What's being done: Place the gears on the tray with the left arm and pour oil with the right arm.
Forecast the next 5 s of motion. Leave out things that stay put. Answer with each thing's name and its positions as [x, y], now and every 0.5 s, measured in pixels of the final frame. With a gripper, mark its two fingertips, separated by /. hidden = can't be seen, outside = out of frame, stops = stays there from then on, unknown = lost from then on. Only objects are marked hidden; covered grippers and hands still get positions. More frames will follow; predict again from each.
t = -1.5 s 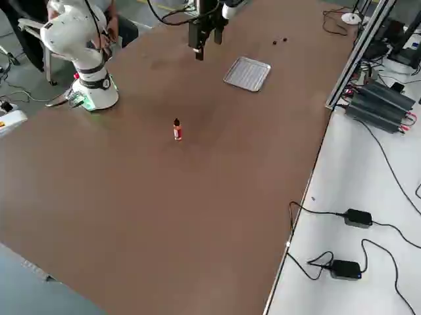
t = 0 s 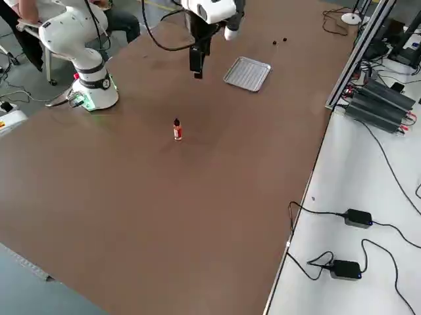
left gripper: [198, 77]/[207, 55] [197, 97]/[198, 77] [197, 117]/[189, 100] [191, 125]/[178, 111] [186, 131]/[169, 120] [184, 132]/[166, 121] [185, 133]/[167, 123] [188, 135]/[171, 124] [187, 134]/[173, 125] [185, 133]/[175, 126] [186, 130]/[177, 125]
right gripper: outside outside outside outside [281, 26]/[283, 24] [273, 35]/[275, 33] [270, 41]/[273, 38] [269, 44]/[273, 40] stops

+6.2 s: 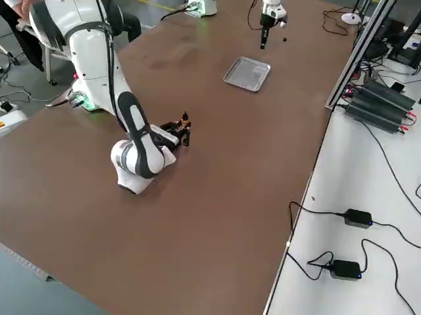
small oil bottle with black cap: [185, 123] [199, 111] [214, 100] [225, 89] [233, 79] [235, 72] [237, 65] [237, 63] [239, 60] [241, 57] [241, 57]
small black gear: [262, 47] [256, 57] [249, 66] [247, 70] [247, 70] [247, 70] [247, 70] [247, 70] [247, 70] hidden hidden
left gripper: [189, 125]/[181, 121] [204, 113]/[195, 110] [218, 102]/[210, 99] [230, 91]/[221, 90] [238, 82]/[229, 81] [240, 75]/[231, 74] [242, 68]/[233, 66] [242, 65]/[234, 64] [243, 62]/[235, 61] [245, 60]/[237, 58] [245, 60]/[237, 59]
right gripper: [262, 49]/[263, 47] [256, 58]/[257, 55] [249, 67]/[251, 64] [257, 66]/[258, 63] [272, 58]/[273, 56] [278, 51]/[279, 48] [284, 43]/[286, 40] stops

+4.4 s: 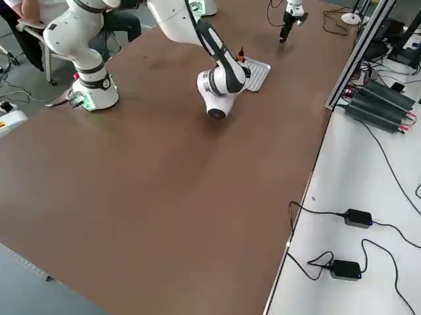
small oil bottle with black cap: [241, 57] [241, 57] [241, 58] [241, 58] [241, 59] [241, 59] [241, 59] [241, 57] [242, 54] [243, 50] [245, 43]
small black gear: [285, 39] [285, 39] [285, 39] [285, 39] [280, 43] [268, 51] [255, 59] [247, 64] hidden hidden hidden
left gripper: [245, 60]/[237, 58] [245, 60]/[237, 59] [245, 60]/[237, 59] [245, 61]/[237, 60] [245, 62]/[237, 60] [245, 61]/[236, 60] [245, 61]/[236, 60] [245, 60]/[237, 58] [246, 57]/[238, 55] [247, 53]/[239, 51] [249, 46]/[241, 43]
right gripper: [281, 43]/[285, 39] [282, 42]/[285, 39] [283, 42]/[285, 39] [284, 41]/[286, 39] [280, 45]/[281, 42] [267, 52]/[268, 50] [254, 60]/[256, 58] [250, 65]/[251, 62] [257, 64]/[258, 61] [268, 59]/[270, 56] [289, 39]/[291, 36]

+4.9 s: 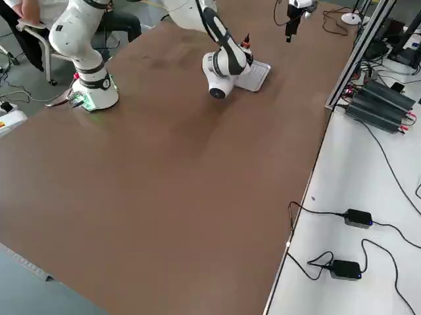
small oil bottle with black cap: [245, 43] [244, 42] [243, 40] [242, 40] [242, 43] [241, 46] [241, 47] [240, 49] [241, 50] [241, 52] [242, 55]
left gripper: [249, 46]/[241, 43] [247, 45]/[241, 41] [245, 43]/[240, 39] [243, 44]/[240, 38] [242, 47]/[240, 40] [240, 50]/[241, 42] [238, 51]/[241, 44] [237, 52]/[241, 45] [238, 53]/[242, 46] [238, 55]/[242, 47] [239, 58]/[242, 51]
right gripper: [288, 42]/[290, 39] [295, 27]/[297, 25] [301, 13]/[303, 10] [305, 4]/[307, 2] outside outside outside outside outside outside outside

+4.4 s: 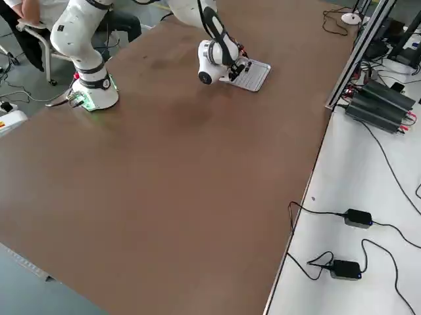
small oil bottle with black cap: [241, 51] [242, 55] [242, 58] [238, 68] [228, 87] [217, 101] [206, 111] [198, 124] [193, 129] stops
left gripper: [238, 54]/[242, 47] [239, 58]/[242, 50] [240, 61]/[242, 53] [237, 71]/[237, 63] [229, 91]/[225, 84] [220, 105]/[212, 99] [210, 115]/[201, 110] [202, 128]/[193, 124] [198, 133]/[189, 129] stops

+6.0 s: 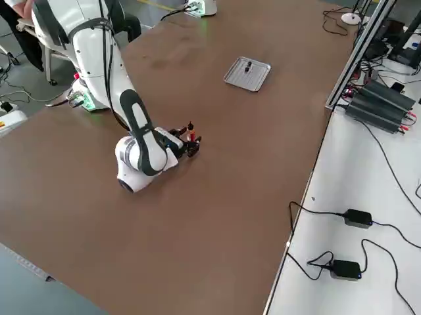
left gripper: [201, 138]/[185, 128] [195, 145]/[178, 135] [197, 139]/[178, 129] [201, 123]/[187, 111] [204, 107]/[198, 91] [208, 90]/[209, 72] [205, 76]/[213, 57] [197, 63]/[211, 45] [189, 49]/[209, 34] stops

